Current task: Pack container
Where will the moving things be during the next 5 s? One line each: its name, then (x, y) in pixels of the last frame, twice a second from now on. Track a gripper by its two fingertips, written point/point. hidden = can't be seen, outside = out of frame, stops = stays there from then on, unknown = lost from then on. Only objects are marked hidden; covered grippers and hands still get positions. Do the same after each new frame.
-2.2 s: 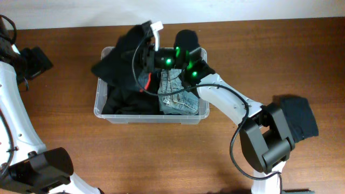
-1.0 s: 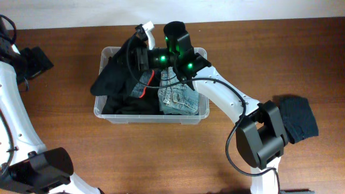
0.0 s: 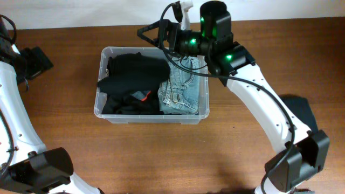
black garment with red trim: (134, 78) (135, 78) (135, 78) (133, 82) (132, 85) stops
right gripper: (137, 34)/(139, 31) (135, 48)/(136, 44) (129, 73)/(129, 68) (129, 85)/(128, 81) (129, 98)/(127, 94) (129, 100)/(128, 97) (132, 88)/(130, 85) (134, 91)/(132, 88) (138, 88)/(136, 85) stops

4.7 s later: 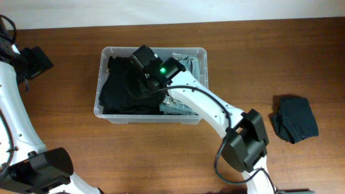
right gripper: (141, 91)/(139, 88) (139, 90)/(136, 87) (126, 78)/(124, 74) (124, 87)/(121, 84) (126, 85)/(124, 83) (176, 70)/(175, 56) (246, 62)/(254, 40) (298, 94)/(305, 83) (311, 127)/(314, 113) (314, 155)/(313, 130) (309, 158)/(302, 129)

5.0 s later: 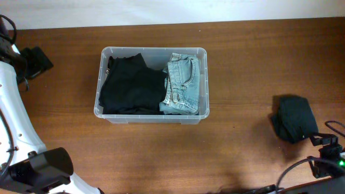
small dark folded garment: (295, 119) (295, 119) (295, 119) (295, 119) (292, 114) (291, 112) (289, 106) (284, 83) (215, 50) (160, 55) (148, 67)
right gripper: (308, 158)/(301, 129) (304, 149)/(302, 128) (300, 147)/(303, 126) (297, 141)/(303, 120) (294, 130)/(299, 119) (294, 126)/(297, 122) (296, 119)/(298, 115) (293, 90)/(296, 86) (226, 54)/(227, 49) (165, 55)/(165, 52) (146, 63)/(146, 60)

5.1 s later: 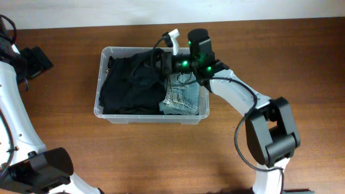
small dark folded garment: (147, 69) (150, 69) (154, 69) stops
right gripper: (144, 65)/(144, 61) (151, 61)/(151, 58) (157, 61)/(156, 53) (168, 59)/(167, 52) (165, 64)/(164, 58) (159, 70)/(157, 65) (153, 76)/(151, 73) (145, 75)/(142, 72) (140, 77)/(138, 74) (139, 81)/(137, 78) (149, 81)/(147, 73)

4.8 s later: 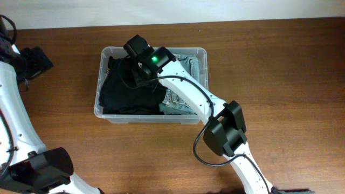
right gripper: (138, 82)/(136, 79) (166, 79)/(164, 64) (193, 87)/(191, 63) (219, 110)/(218, 83) (226, 121)/(224, 93) (235, 128)/(233, 100) (261, 140)/(262, 112) (265, 131)/(291, 125) (257, 117)/(293, 119) (249, 112)/(283, 112) (245, 114)/(279, 113)

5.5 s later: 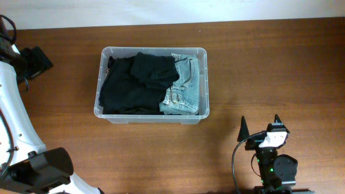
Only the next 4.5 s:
left gripper: (39, 48)/(52, 66) (39, 48)/(52, 66) (39, 48)/(52, 66) (42, 56)/(55, 74) (56, 96)/(71, 114) (71, 136)/(86, 154) (59, 124)/(87, 135) (67, 122)/(101, 125) (73, 121)/(106, 122) (81, 117)/(114, 117)

